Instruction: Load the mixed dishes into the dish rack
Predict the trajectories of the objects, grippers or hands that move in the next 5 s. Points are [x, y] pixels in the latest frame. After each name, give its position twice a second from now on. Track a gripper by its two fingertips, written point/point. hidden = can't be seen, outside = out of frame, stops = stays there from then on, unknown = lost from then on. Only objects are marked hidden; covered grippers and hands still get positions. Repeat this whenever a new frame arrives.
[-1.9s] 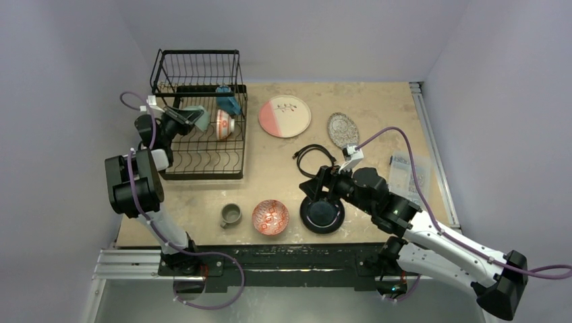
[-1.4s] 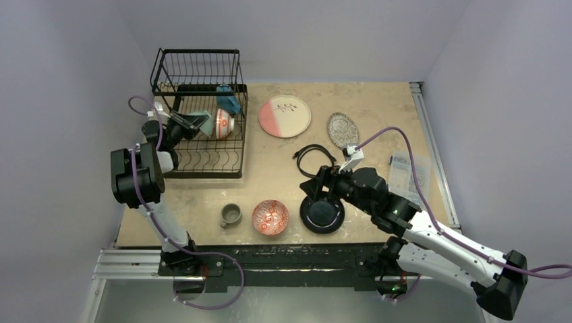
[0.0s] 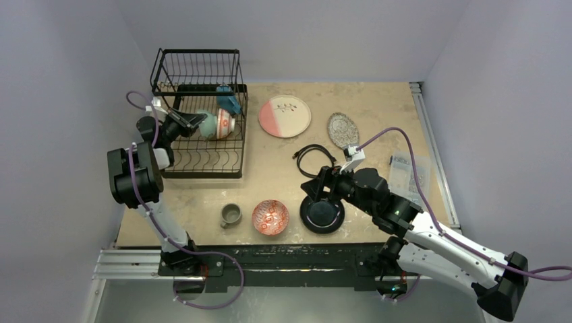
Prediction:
blue zigzag bowl with red patterned interior: [270, 217] [270, 217] [270, 217] [270, 217] [270, 217] [270, 217] [268, 218] [279, 214] [299, 207] stops
robot's left gripper: [205, 116]/[206, 115] [205, 114]/[205, 114] [199, 121]/[202, 115] [190, 137]/[195, 125] [216, 133]/[230, 132] [231, 143]/[244, 148] [233, 147]/[246, 151] [247, 157]/[260, 166] [281, 200]/[287, 217] [299, 219]/[299, 242] [298, 212]/[295, 227]
robot's right gripper: [302, 185]/[321, 180] [301, 187]/[319, 182] [300, 187]/[318, 183] [299, 187]/[318, 183] [278, 201]/[297, 197] [277, 206]/[293, 205] [281, 215]/[285, 214] [292, 207]/[294, 206] [312, 202]/[314, 202] stops

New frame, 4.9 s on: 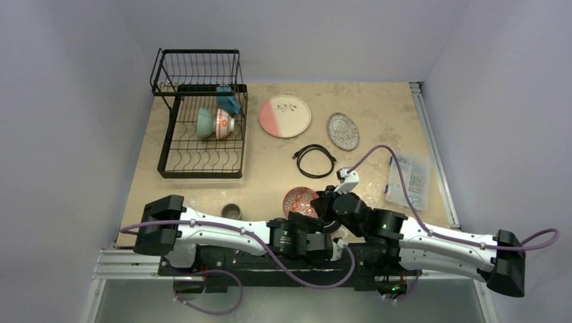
blue zigzag bowl with red patterned interior: [301, 205] [298, 207] [266, 189] [260, 183] [253, 170] [215, 143] [220, 140] [228, 144] [231, 147] stops
robot's left gripper: [298, 213]/[295, 229] [294, 219]/[293, 221] [269, 210]/[270, 212] [265, 198]/[265, 200] [256, 179]/[257, 179] [220, 138]/[221, 138] [225, 132]/[226, 131] [235, 138]/[236, 137] stops
robot's right gripper: [312, 201]/[314, 201] [308, 200]/[313, 200] [302, 193]/[326, 191] [286, 202]/[304, 193] [282, 210]/[298, 197] [283, 208]/[301, 195] [280, 207]/[300, 194] [277, 208]/[297, 195] stops

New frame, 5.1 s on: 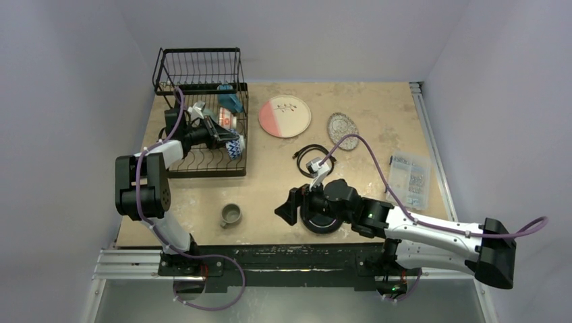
small gray mug: [231, 214] [231, 214] [231, 214] [231, 214] [231, 214] [231, 214] [231, 214] [231, 214] [231, 214] [230, 216] [251, 198]
robot's left gripper: [239, 138]/[239, 137] [239, 138]/[240, 137] [240, 140]/[240, 139] [239, 146]/[240, 143] [231, 156]/[240, 145] [213, 157]/[230, 149] [234, 201]/[250, 205] [225, 202]/[245, 205] [188, 195]/[209, 195] [183, 205]/[203, 207] [183, 208]/[203, 210]
robot's right gripper: [275, 210]/[295, 198] [269, 205]/[289, 193] [265, 202]/[285, 189] [264, 196]/[285, 184] [265, 195]/[285, 183] [273, 193]/[293, 182] [275, 193]/[296, 182] [279, 202]/[298, 193] [237, 207]/[260, 202] [230, 214]/[245, 209] [247, 211]/[249, 210]

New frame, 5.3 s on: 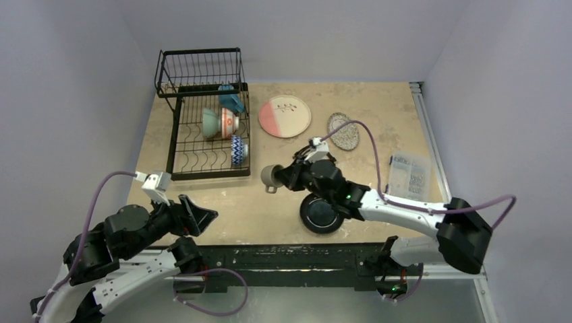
small gray mug: [272, 177] [282, 181] [292, 184] [297, 179] [300, 176] [282, 174] [223, 177] hidden hidden hidden hidden
robot's left gripper: [197, 208]/[217, 212] [263, 212]/[270, 216] [281, 205]/[283, 206] [291, 192]/[294, 196] [297, 188]/[298, 190] [278, 186]/[280, 187] [215, 187]/[219, 188] [183, 161]/[187, 160] [182, 150]/[186, 149] [190, 155]/[193, 154] [190, 155]/[193, 154]
robot's right gripper: [275, 175]/[277, 175] [284, 179]/[284, 178] [289, 177]/[288, 177] [293, 173]/[293, 173] [296, 170]/[296, 170] [287, 171]/[297, 170] [296, 189]/[311, 190] [298, 190]/[313, 192] [306, 185]/[320, 188] stops

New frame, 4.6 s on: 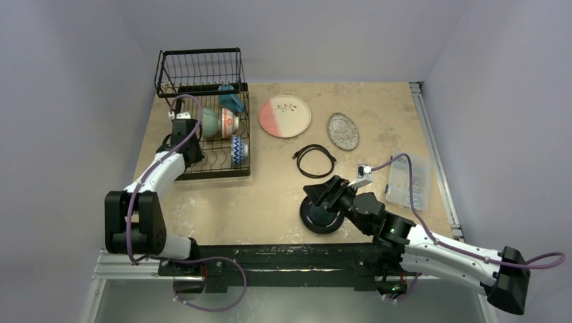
black plate: [322, 212] [322, 212] [322, 212] [322, 212] [322, 212] [322, 212] [322, 212] [305, 198] [299, 196] [299, 193] [298, 191]
robot's left gripper: [190, 157]/[194, 156] [190, 154]/[193, 153] [187, 150]/[190, 149] [185, 153]/[197, 150] [171, 151]/[195, 138] [187, 140]/[211, 133] [190, 134]/[216, 132] [192, 133]/[217, 131] [238, 136]/[257, 143] [284, 174]/[290, 196] [292, 200]/[287, 221]
robot's right gripper: [305, 187]/[319, 190] [305, 186]/[320, 189] [304, 187]/[320, 190] [305, 186]/[320, 190] [307, 189]/[324, 193] [331, 198]/[350, 206] [340, 206]/[349, 211] [325, 201]/[327, 202] [320, 195]/[321, 196] [320, 192]/[321, 192] [319, 190]/[320, 190]

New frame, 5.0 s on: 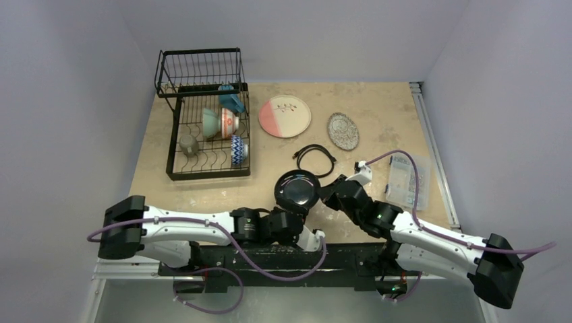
black plate: [298, 191] [296, 190] [289, 175] [276, 149] [245, 131] [206, 59] [216, 56] [227, 56] [228, 58] stops
robot's left gripper: [292, 200]/[287, 221] [295, 197]/[290, 212] [295, 193]/[295, 195] [279, 166]/[280, 168] [248, 141]/[250, 142] [209, 66]/[211, 66] [230, 55]/[232, 55] [231, 61]/[233, 61] [233, 64]/[235, 64] [233, 66]/[237, 66] [224, 63]/[241, 63]
robot's right gripper: [319, 190]/[320, 190] [318, 190]/[319, 190] [318, 190]/[322, 192] [329, 176]/[342, 183] [328, 181]/[342, 188] [324, 181]/[338, 187] [317, 174]/[339, 183] [314, 173]/[338, 182] [312, 175]/[336, 183] [309, 176]/[333, 185] [307, 176]/[332, 184]

